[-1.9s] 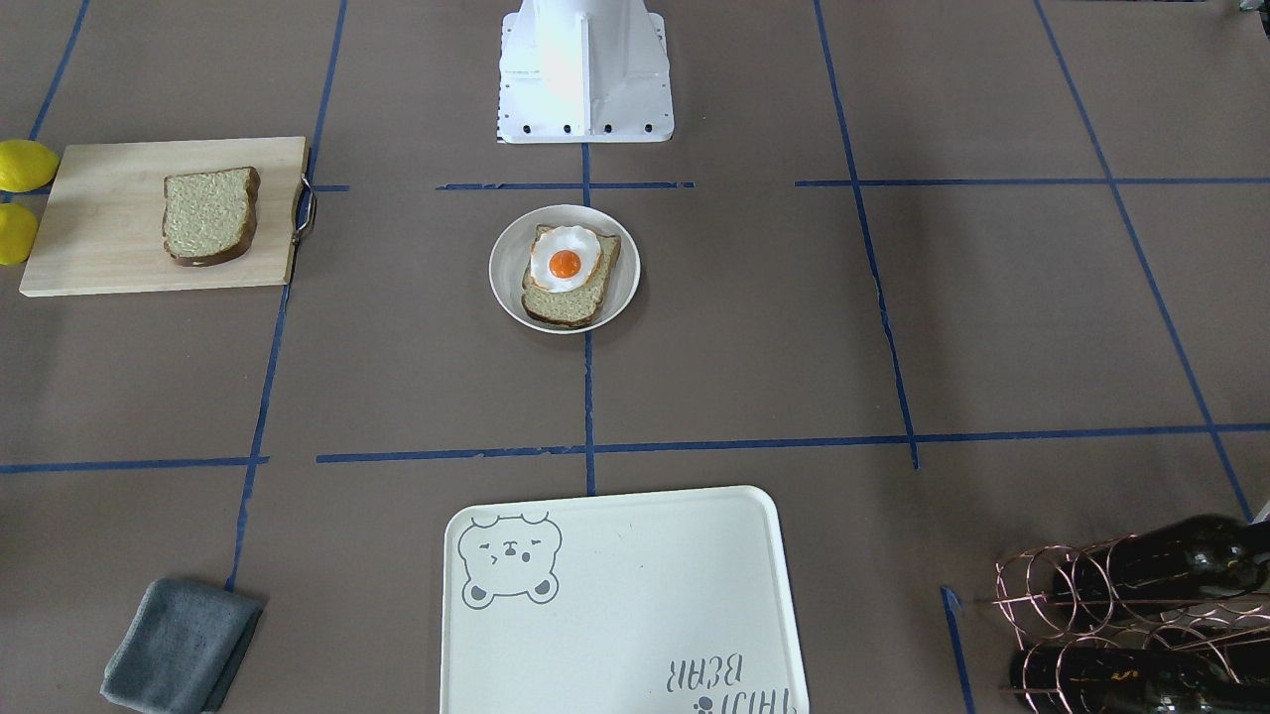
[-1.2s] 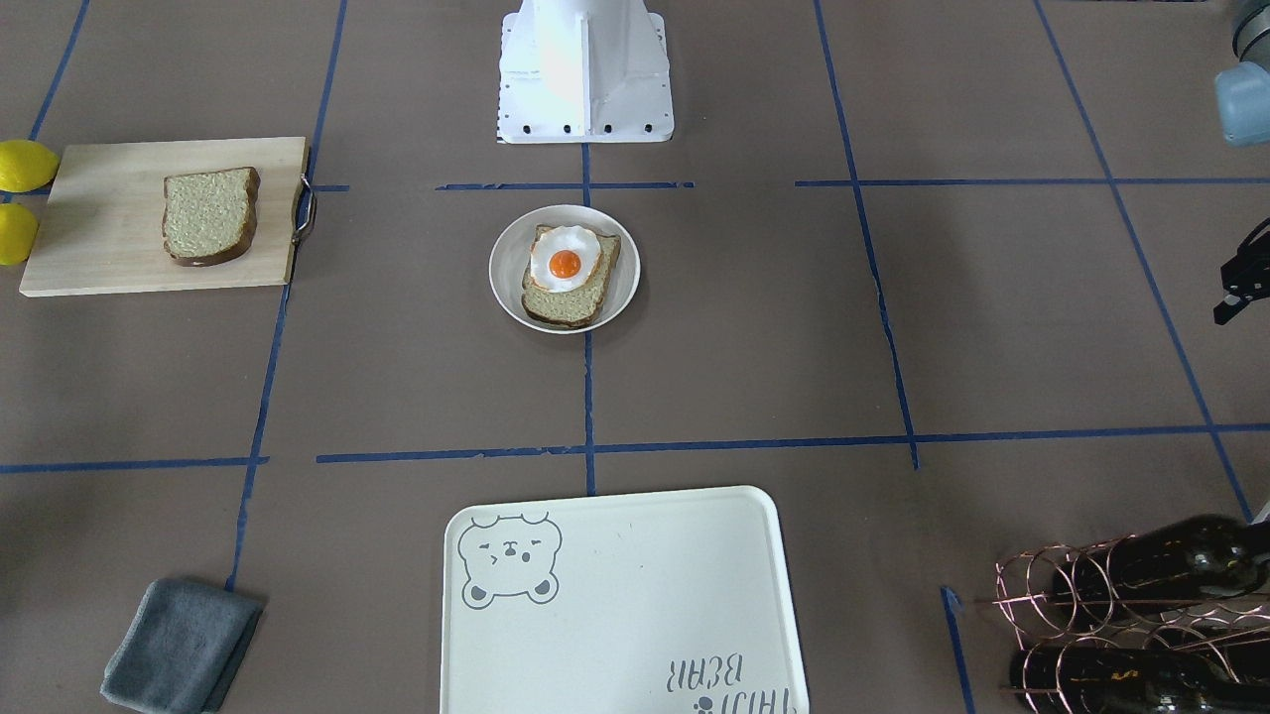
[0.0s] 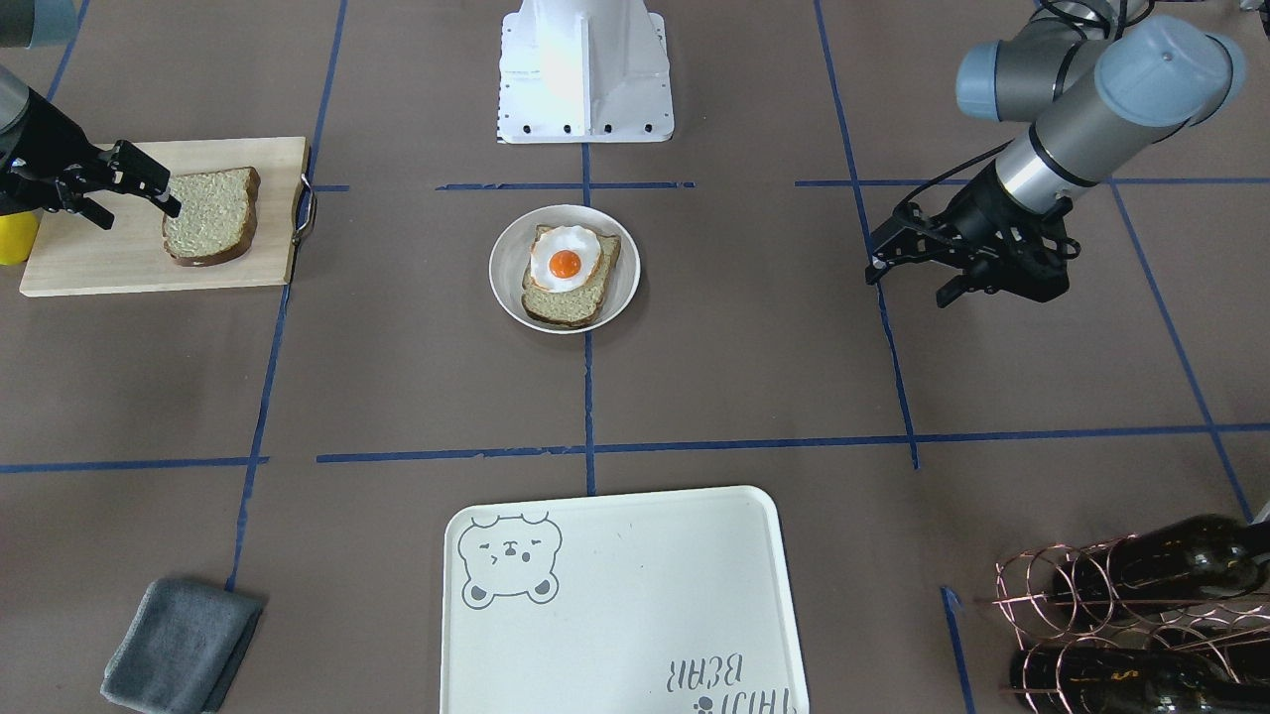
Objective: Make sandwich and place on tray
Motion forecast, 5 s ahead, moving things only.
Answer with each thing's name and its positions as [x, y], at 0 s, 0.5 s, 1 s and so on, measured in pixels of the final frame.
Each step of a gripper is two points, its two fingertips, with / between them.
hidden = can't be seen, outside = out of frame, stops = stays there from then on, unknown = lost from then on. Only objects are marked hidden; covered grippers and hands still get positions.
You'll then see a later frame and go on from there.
plain bread slice: [210, 214] [210, 214] [210, 214] [210, 214] [211, 214] [212, 214] [242, 213] [272, 211] [307, 213] [424, 246] [500, 246]
robot's left gripper: [938, 304]/[872, 282] [899, 295]/[836, 272] [897, 296]/[834, 273] [898, 296]/[835, 273] [898, 296]/[835, 274] [899, 297]/[836, 275] [898, 298]/[835, 276] [899, 298]/[836, 276] [897, 300]/[834, 279] [892, 304]/[828, 282] [889, 308]/[826, 286]
robot's right gripper: [174, 214]/[112, 225] [189, 204]/[129, 216] [200, 211]/[141, 223] [193, 213]/[141, 222] [190, 215]/[157, 222] [174, 217]/[172, 218] [182, 204]/[181, 205] [178, 182]/[177, 182] [260, 199]/[260, 200] [386, 239]/[385, 239] [507, 236]/[506, 237]

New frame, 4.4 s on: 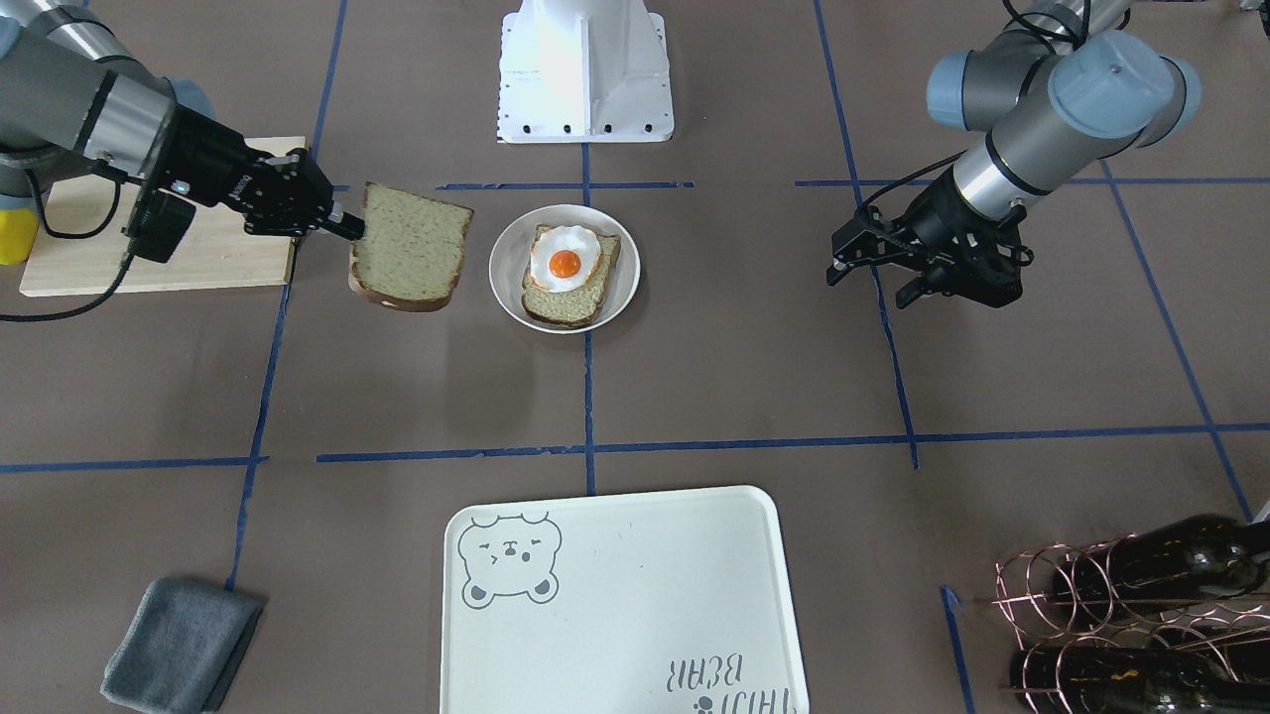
plain bread slice: [411, 246] [487, 246] [563, 246] [569, 250] [569, 251] [569, 252] [569, 252] [569, 252] [567, 250] [571, 264] [584, 293]
white round plate: [563, 268] [563, 268] [563, 268] [563, 268] [563, 268] [563, 268] [563, 268] [563, 268] [562, 268] [568, 281] [581, 309]
bread slice with egg: [569, 276] [569, 276] [569, 276] [569, 276] [569, 276] [569, 276] [569, 276] [569, 275] [568, 274] [574, 288] [587, 318]
robot's left gripper: [892, 304]/[829, 282] [890, 307]/[826, 285] [888, 307]/[825, 285] [885, 310]/[821, 288] [815, 309]/[752, 288] [704, 282]/[656, 267] [659, 277]/[625, 266] [641, 280]/[615, 272] [632, 280]/[621, 276] [627, 279]/[625, 279] [653, 303]/[650, 302]
robot's right gripper: [358, 232]/[358, 232] [492, 239]/[491, 240] [530, 233]/[529, 233] [531, 242]/[530, 243] [521, 250]/[486, 268] [442, 264]/[397, 288] [368, 272]/[323, 294] [348, 273]/[304, 295] [344, 272]/[300, 294] [326, 274]/[283, 295] [281, 272]/[241, 291]

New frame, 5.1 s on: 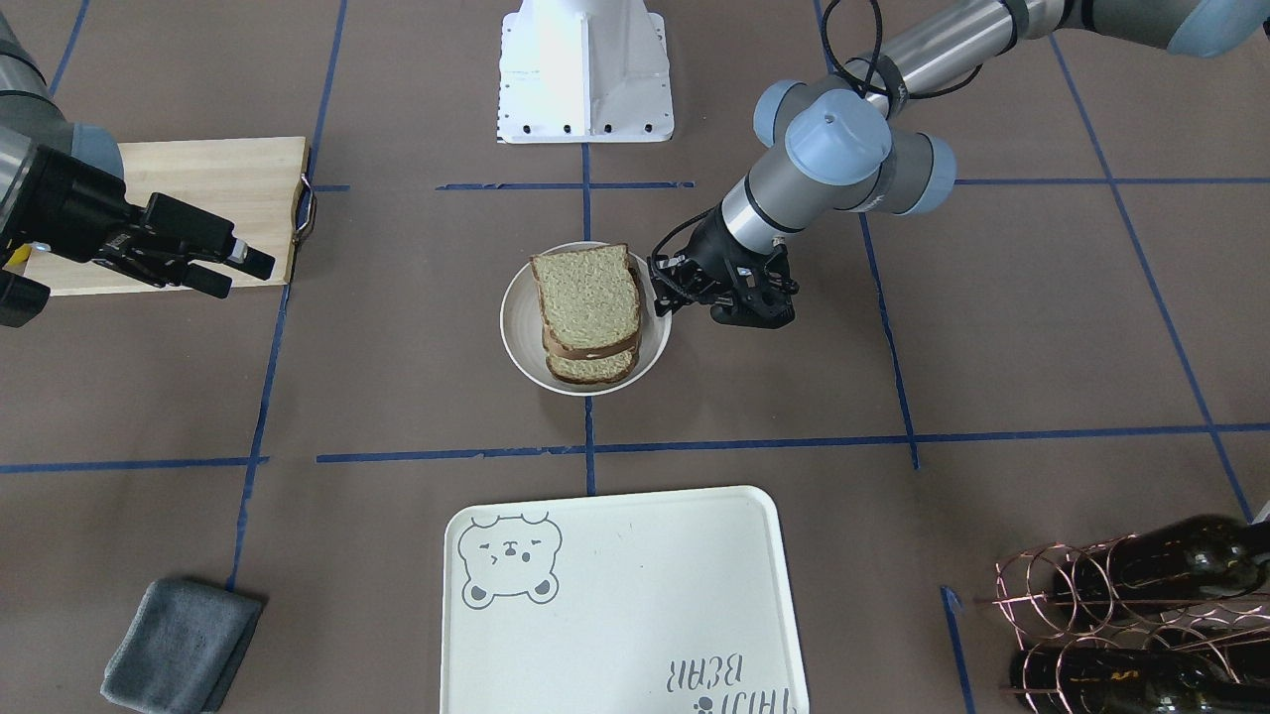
plain bread slice: [587, 301] [577, 382] [576, 428] [591, 491] [621, 555] [639, 587] [633, 598] [627, 609] [621, 619] stops
white round plate: [585, 317] [579, 398] [579, 446] [594, 509] [625, 576] [643, 611] [638, 614] [632, 618] stops
bread slice with egg: [591, 327] [588, 410] [589, 456] [605, 518] [637, 580] [653, 613] [647, 615] [641, 617] stops
robot's left gripper: [657, 313]/[655, 313] [650, 365]/[648, 365] [646, 393]/[644, 395] [646, 447]/[644, 449] [682, 516]/[681, 517] [687, 539]/[685, 541] [673, 541]/[668, 548] [690, 533]/[664, 560] [740, 484]/[702, 513] [848, 407]/[785, 424] [1021, 383]/[939, 385]
robot's right gripper: [270, 271]/[231, 289] [229, 276]/[191, 295] [156, 337]/[106, 362] [79, 383]/[6, 408] outside outside outside outside outside outside outside

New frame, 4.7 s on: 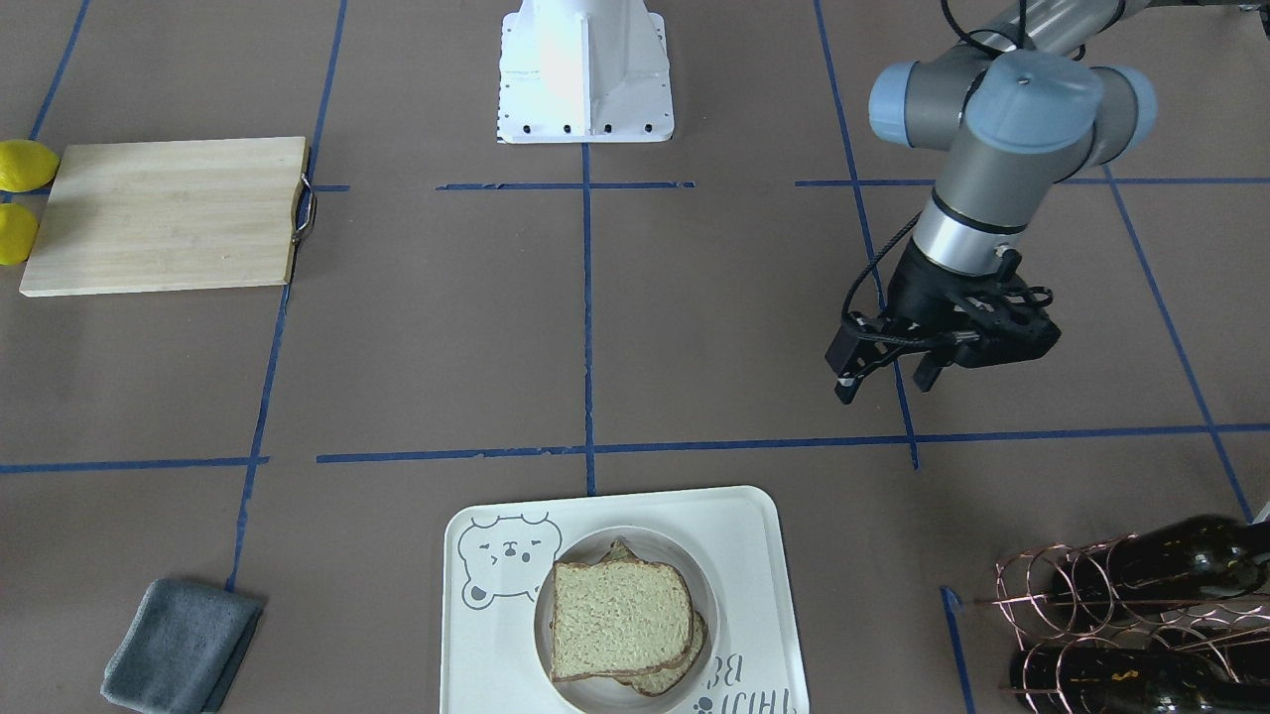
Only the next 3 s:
robot's left gripper: [914, 390]/[842, 401] [1111, 379]/[1023, 375] outside/[1199, 335] outside outside outside outside

